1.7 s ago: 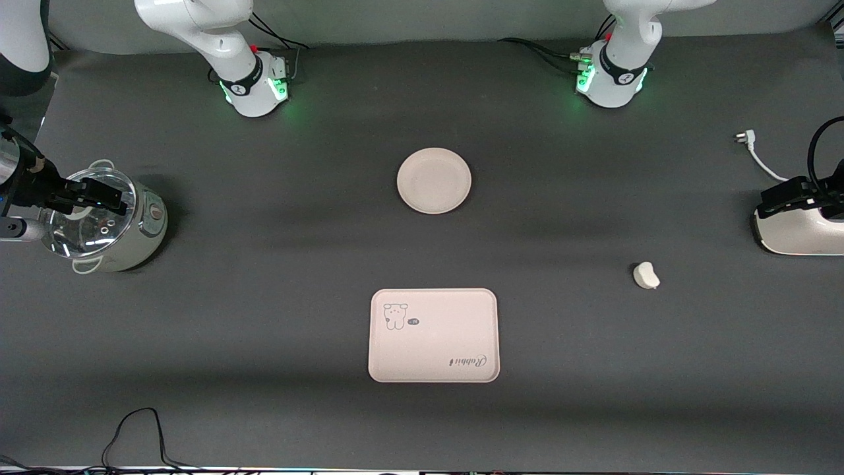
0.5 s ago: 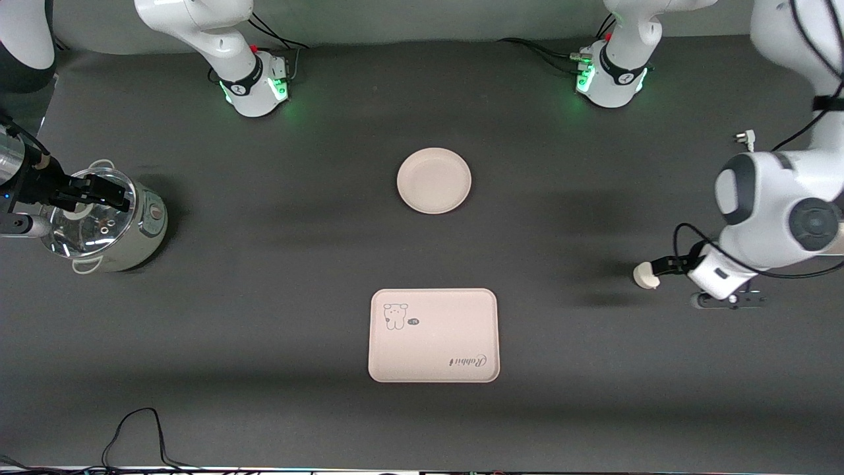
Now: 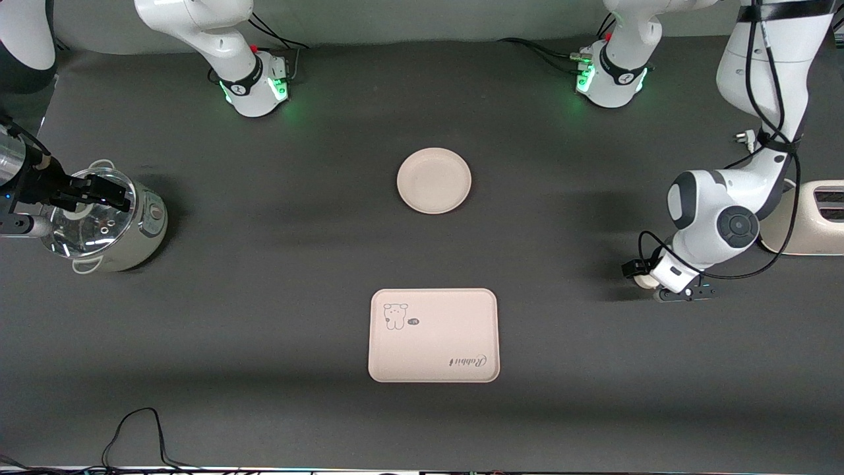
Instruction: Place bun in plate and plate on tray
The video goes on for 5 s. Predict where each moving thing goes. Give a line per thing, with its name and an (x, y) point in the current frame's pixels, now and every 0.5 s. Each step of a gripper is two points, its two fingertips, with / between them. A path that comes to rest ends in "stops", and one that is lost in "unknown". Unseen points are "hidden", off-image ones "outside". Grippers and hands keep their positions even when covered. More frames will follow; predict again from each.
white bun: (646, 274) (631, 268) (620, 263) hidden hidden hidden hidden hidden hidden (454, 182) (454, 182)
robot's left gripper: (628, 275)/(662, 273) (633, 275)/(645, 274) (571, 237)/(575, 237) (448, 179)/(452, 178) (431, 193)/(437, 192) (423, 199)/(452, 192) (423, 199)/(456, 191) (467, 229)/(506, 225) (627, 245)/(680, 245) (722, 215)/(778, 213) (749, 205)/(804, 200)
robot's right gripper: (77, 206)/(126, 207) (78, 206)/(127, 207) (78, 206)/(127, 206) (78, 205)/(127, 206) (79, 205)/(127, 206) (81, 205)/(129, 206) (81, 205)/(129, 206) (80, 205)/(129, 206) (120, 199)/(169, 197) (276, 145)/(324, 144) (353, 104)/(398, 101)

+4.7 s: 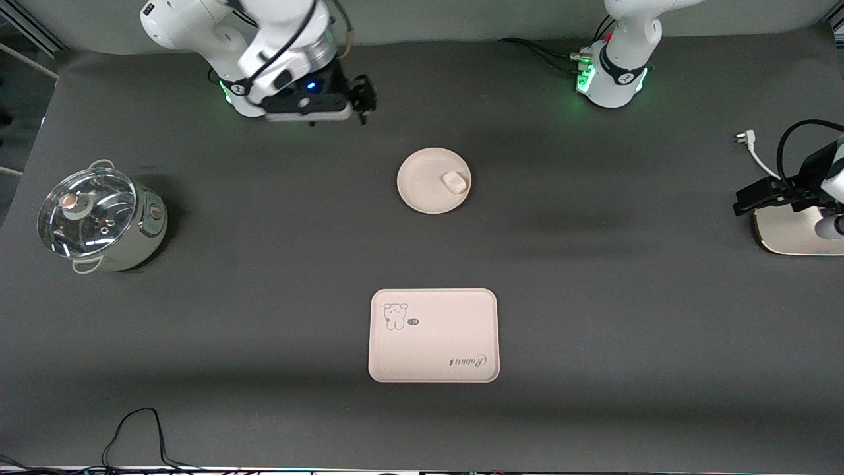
white bun: (454, 182) (454, 182) (454, 182) (454, 182) (454, 182) (454, 182) (456, 182) (459, 181) (457, 158) (454, 195) (456, 263)
round white plate: (434, 181) (434, 181) (434, 181) (434, 181) (434, 181) (434, 181) (436, 180) (438, 179) (432, 158) (426, 192) (427, 258)
robot's left gripper: (737, 211)/(791, 208) (768, 196)/(824, 189) (766, 190)/(823, 183) (762, 192)/(819, 186) (763, 193)/(820, 187) (764, 193)/(821, 187) (763, 196)/(819, 189) stops
robot's right gripper: (315, 122)/(362, 121) (360, 118)/(403, 114) (363, 155)/(397, 150) (373, 184)/(403, 181) (380, 182)/(409, 178) (384, 182)/(409, 179) (397, 183)/(400, 182) (402, 180)/(403, 180) (391, 164)/(392, 163) (382, 196)/(383, 196) (386, 275)/(388, 274)

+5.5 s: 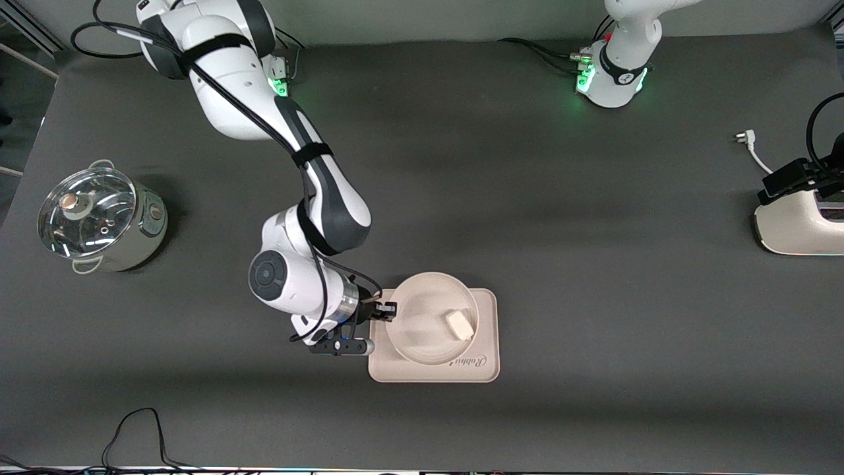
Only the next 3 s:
robot's right gripper: (387, 318)/(388, 318) (391, 328)/(392, 328) (387, 330)/(400, 331) (361, 322)/(396, 322) (220, 250)/(266, 249) (95, 200)/(144, 198) (75, 209)/(123, 208)

